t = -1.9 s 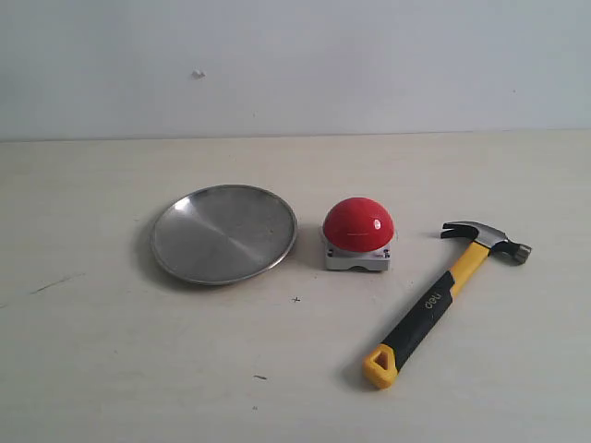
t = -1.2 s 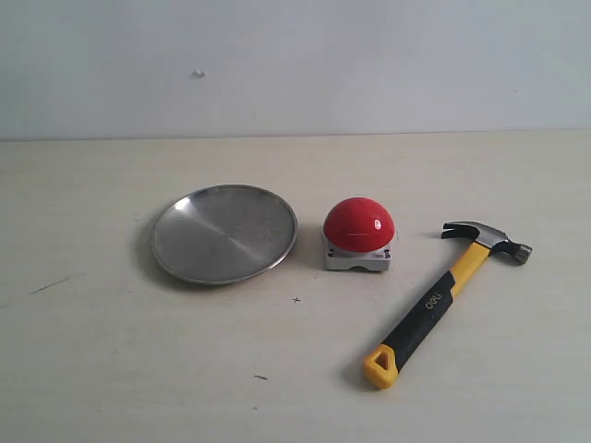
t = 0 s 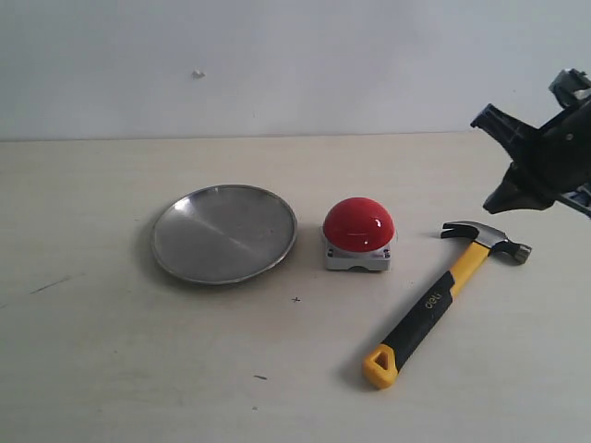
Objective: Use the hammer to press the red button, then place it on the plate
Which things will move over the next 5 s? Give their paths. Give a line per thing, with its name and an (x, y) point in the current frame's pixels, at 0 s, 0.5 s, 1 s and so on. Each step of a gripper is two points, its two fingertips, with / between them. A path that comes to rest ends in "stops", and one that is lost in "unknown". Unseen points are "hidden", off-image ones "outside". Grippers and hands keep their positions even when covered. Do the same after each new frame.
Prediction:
yellow and black claw hammer: (442, 293) (442, 293) (442, 293) (441, 292) (435, 285) (428, 277) (428, 276) (435, 280) (448, 273) (456, 253) (464, 210)
robot's right gripper: (485, 212)/(486, 213) (484, 234)/(514, 254) (493, 229)/(527, 254) (468, 263)/(498, 287) (456, 253)/(482, 277) (448, 234)/(476, 256) (445, 249)/(469, 270) (446, 250)/(467, 265) (446, 243)/(469, 255) (444, 209)/(469, 220) (435, 155)/(460, 163)

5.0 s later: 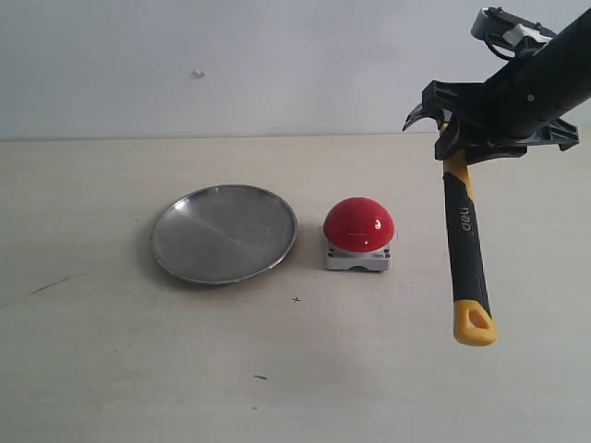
yellow and black claw hammer: (464, 210) (421, 183) (422, 185) (422, 187) (424, 190) (424, 189) (422, 190) (412, 186) (404, 185) stops
robot's left gripper: outside outside (132, 175)/(145, 172) (306, 185)/(353, 186) (238, 197)/(275, 184) (375, 215)/(413, 201) (425, 213)/(472, 201) (407, 214)/(449, 202) (387, 206)/(427, 200) (406, 225)/(447, 220) (420, 237)/(461, 232)
robot's right gripper: (435, 155)/(460, 163) (399, 120)/(420, 131) (396, 125)/(417, 135) (396, 124)/(417, 134) (395, 127)/(416, 136) (396, 126)/(416, 135) (399, 128)/(421, 136) (400, 129)/(421, 137) (397, 126)/(418, 135) (395, 129)/(416, 138) (389, 122)/(409, 133)

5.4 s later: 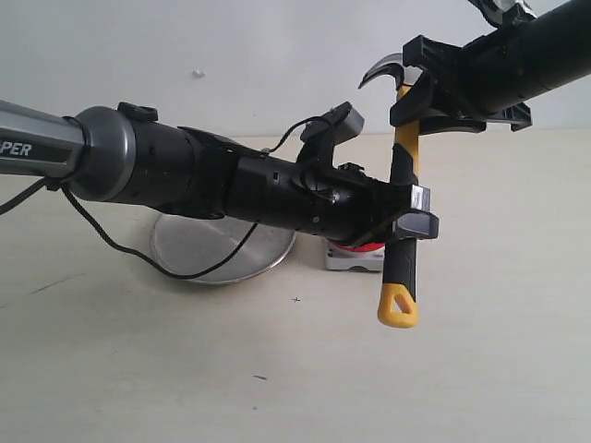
yellow and black claw hammer: (404, 184) (404, 182) (365, 163) (275, 186) (273, 209) (270, 233) (237, 142) (242, 87) (338, 232) (277, 192) (202, 161)
robot's left gripper: (428, 234)/(450, 231) (415, 230)/(436, 228) (360, 192)/(382, 191) (268, 214)/(291, 216) (243, 232)/(269, 239) (259, 259)/(286, 268) (184, 26)/(218, 23) (255, 97)/(287, 103) (339, 292)/(362, 297) (297, 144)/(324, 146) (186, 182)/(210, 182)
robot's right gripper: (389, 120)/(409, 130) (381, 109)/(420, 129) (488, 11)/(508, 17) outside outside outside stops

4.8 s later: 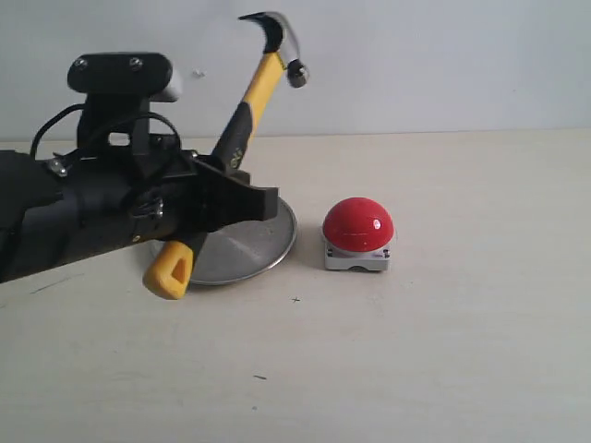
yellow and black claw hammer: (231, 150) (198, 174) (223, 199) (219, 215) (221, 220) (223, 228) stops
robot's left gripper: (224, 176)/(250, 178) (199, 200)/(221, 201) (223, 219)/(243, 222) (216, 236)/(235, 238) (219, 241)/(239, 242) (224, 250)/(244, 251) (212, 232)/(255, 229) (169, 194)/(169, 194) (91, 248)/(91, 248) (34, 250)/(35, 251) outside

